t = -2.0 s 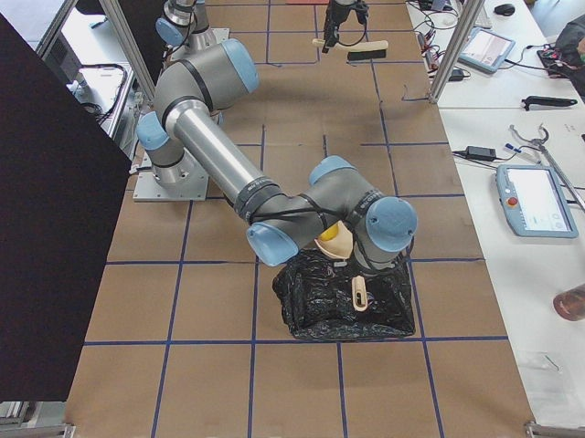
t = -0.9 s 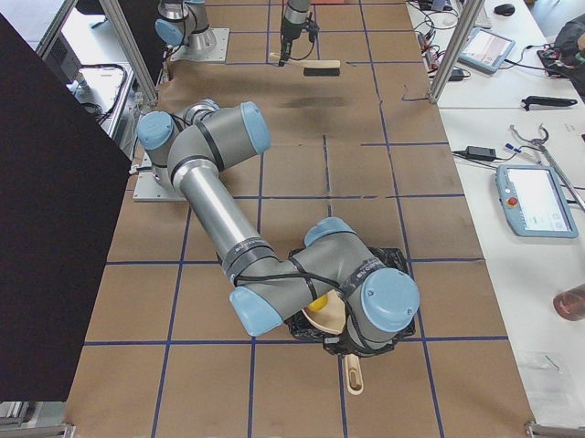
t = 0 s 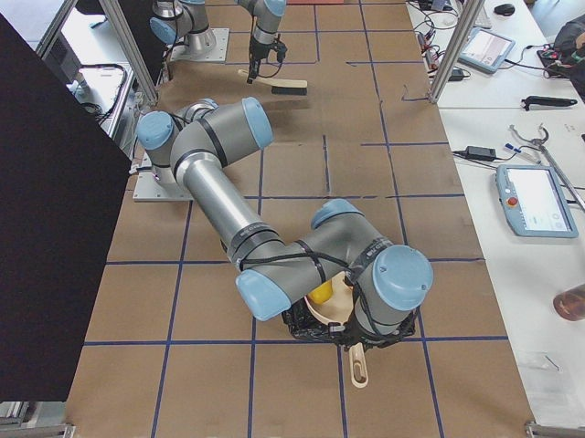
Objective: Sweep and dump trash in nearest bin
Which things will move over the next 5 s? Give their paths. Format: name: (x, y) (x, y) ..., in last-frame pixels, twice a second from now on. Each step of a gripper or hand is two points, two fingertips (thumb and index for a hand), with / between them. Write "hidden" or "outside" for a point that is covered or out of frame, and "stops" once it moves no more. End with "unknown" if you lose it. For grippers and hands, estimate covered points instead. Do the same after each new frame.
beige dustpan: (343, 315) (345, 312) (344, 313) (343, 314) (342, 315) (342, 315) (341, 315) (339, 315) (337, 313) (335, 311) (333, 307)
hand brush with black bristles: (279, 84) (272, 87) (269, 90) (266, 93) stops
slice of white bread: (357, 280) (358, 279) (357, 283) (355, 287) (356, 290) (358, 292) (360, 293) (358, 292) stops
human hand: (580, 44)/(577, 47) (580, 44)/(577, 47) (580, 44)/(577, 47) (580, 44)/(577, 47) (579, 44)/(576, 47) (578, 43)/(575, 47) (576, 43)/(574, 47) (575, 43)/(572, 47) (574, 43)/(571, 47) (574, 43)/(571, 47) (567, 41)/(562, 44)
robot's left gripper: (251, 77)/(251, 82) (242, 82)/(242, 86) (242, 83)/(241, 87) (242, 83)/(242, 88) (245, 79)/(244, 90) (256, 70)/(255, 82) (276, 46)/(276, 58) (280, 33)/(282, 44) (281, 22)/(286, 33) (283, 11)/(285, 22) (282, 3)/(282, 14)
robot's right gripper: (346, 349)/(360, 350) (350, 343)/(364, 344) (348, 346)/(362, 347) (345, 350)/(360, 351) (351, 355)/(365, 356) (351, 353)/(366, 355) (350, 352)/(364, 355) (345, 350)/(360, 354) (341, 346)/(355, 351) (333, 345)/(347, 352) (338, 337)/(351, 344)

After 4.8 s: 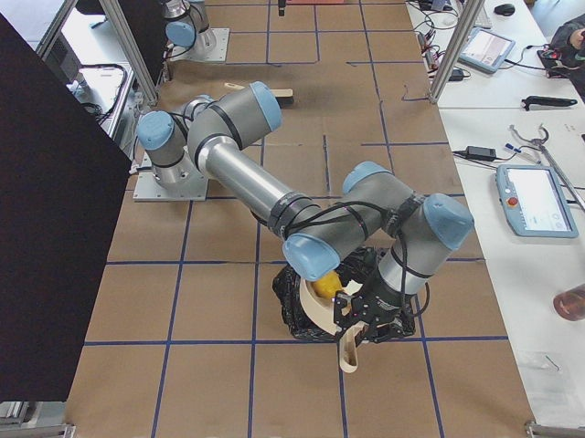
beige dustpan: (335, 309) (331, 303) (330, 301) (325, 299) (316, 293) (316, 298) (316, 297) (323, 296) (334, 297) (346, 297) (347, 292)
slice of white bread: (356, 292) (353, 286) (353, 286) (354, 287) hidden hidden hidden hidden hidden (363, 284) (363, 281)
human hand: (574, 43)/(571, 47) (554, 39)/(546, 38) (544, 37)/(536, 37) (539, 37)/(531, 37) (539, 37)/(531, 37) (539, 37)/(532, 37) (539, 37)/(532, 37) (539, 38)/(532, 38) (540, 38)/(533, 38) (540, 39)/(533, 38) (530, 30)/(522, 26)
robot's right gripper: (337, 340)/(351, 346) (333, 331)/(346, 338) (330, 330)/(343, 338) (327, 328)/(340, 336) (316, 321)/(328, 329) (312, 324)/(325, 333) (316, 330)/(329, 339) (326, 317)/(339, 326) (341, 303)/(355, 310) (351, 318)/(365, 325) (352, 318)/(366, 325)

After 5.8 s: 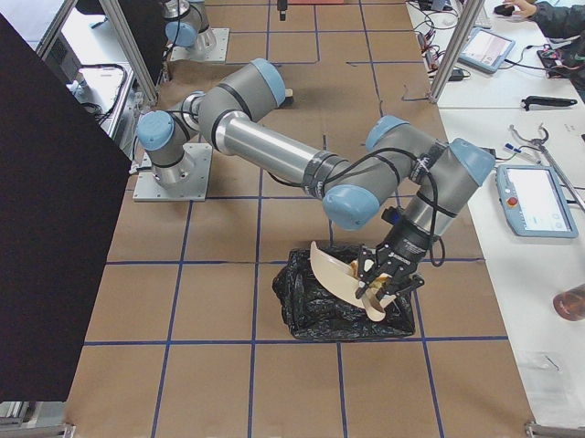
beige dustpan: (348, 283) (347, 280) (342, 276) (336, 271) (335, 232) (342, 189) (353, 170) (364, 151) (374, 133) (380, 116) (376, 102)
robot's right gripper: (356, 298)/(369, 305) (346, 291)/(359, 298) (337, 291)/(350, 297) (327, 274)/(341, 280) (313, 225)/(327, 230) (306, 192)/(317, 197) (319, 172)/(328, 178) (328, 151)/(334, 158) (339, 129)/(344, 136) (347, 109)/(350, 116) (343, 95)/(346, 100)

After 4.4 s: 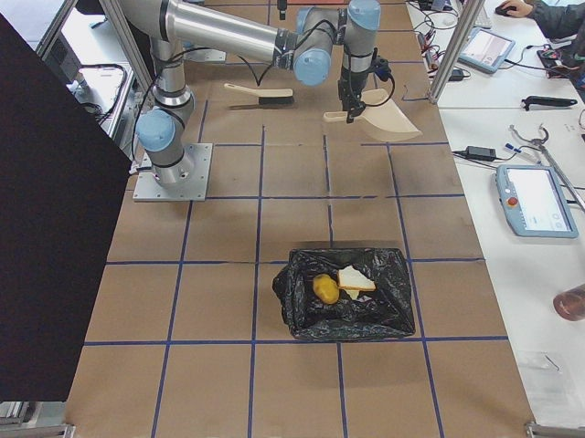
beige dustpan: (381, 119) (377, 104) (365, 97) (357, 93) (355, 94) stops
robot's right gripper: (346, 113)/(350, 119) (345, 98)/(348, 103) (337, 90)/(338, 96) (330, 82)/(331, 88) (329, 84)/(330, 89) (326, 86)/(327, 91) (328, 83)/(330, 92) (333, 76)/(335, 92) (342, 72)/(343, 87) stops

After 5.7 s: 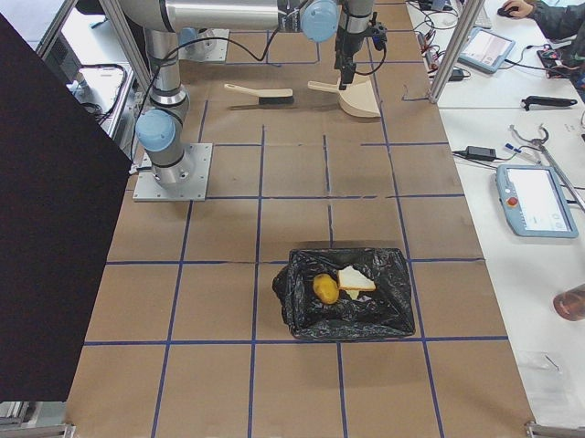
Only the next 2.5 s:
robot's right gripper: (338, 70)/(342, 89) (333, 69)/(336, 89) (319, 59)/(320, 77) (313, 59)/(314, 77) stops

